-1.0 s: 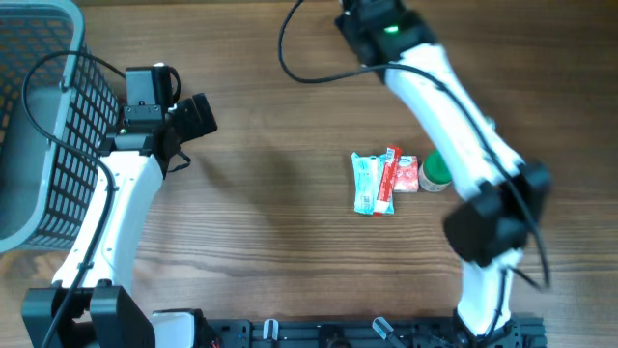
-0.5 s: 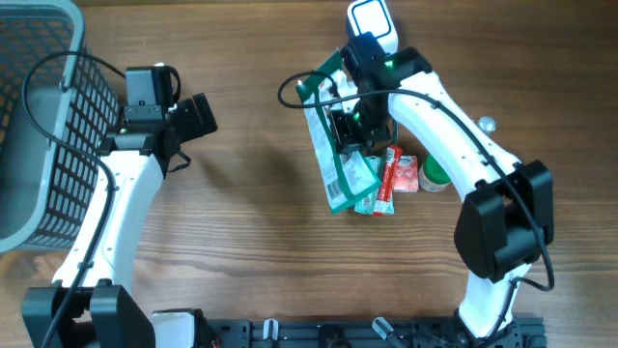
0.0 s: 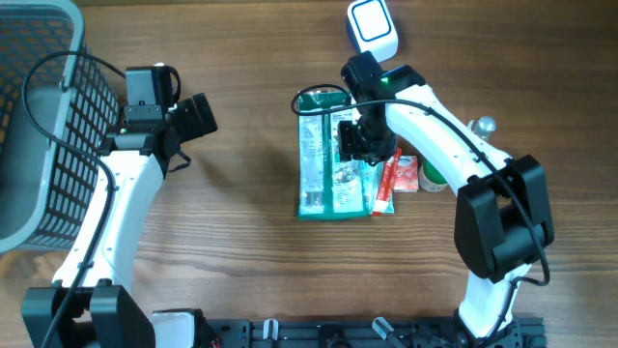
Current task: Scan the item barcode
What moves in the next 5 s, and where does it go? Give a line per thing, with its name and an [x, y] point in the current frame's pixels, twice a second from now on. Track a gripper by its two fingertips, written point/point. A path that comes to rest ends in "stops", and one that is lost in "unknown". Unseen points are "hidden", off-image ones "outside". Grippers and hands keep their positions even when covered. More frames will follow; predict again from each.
robot's left gripper: [156, 125]/[203, 111] [156, 125]/[203, 110] [156, 125]/[203, 111] [156, 125]/[203, 111] [156, 125]/[203, 111] [156, 125]/[203, 111] [156, 125]/[203, 111] [156, 125]/[203, 111] [156, 125]/[203, 111] [72, 142]/[139, 122] [97, 227]/[158, 212]
robot's right gripper: [342, 159]/[363, 159] [330, 123]/[375, 124] [324, 105]/[368, 105] [418, 73]/[479, 67] [539, 209]/[606, 209] [470, 173]/[539, 163] [429, 184]/[482, 175] stops

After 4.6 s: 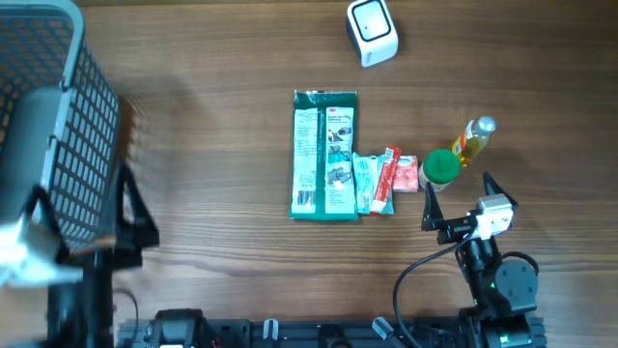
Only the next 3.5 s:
robot's left gripper: [47, 176]/[120, 158] [101, 222]/[161, 208] [113, 178]/[183, 195] [152, 172]/[204, 173] [164, 186]/[212, 182] stops

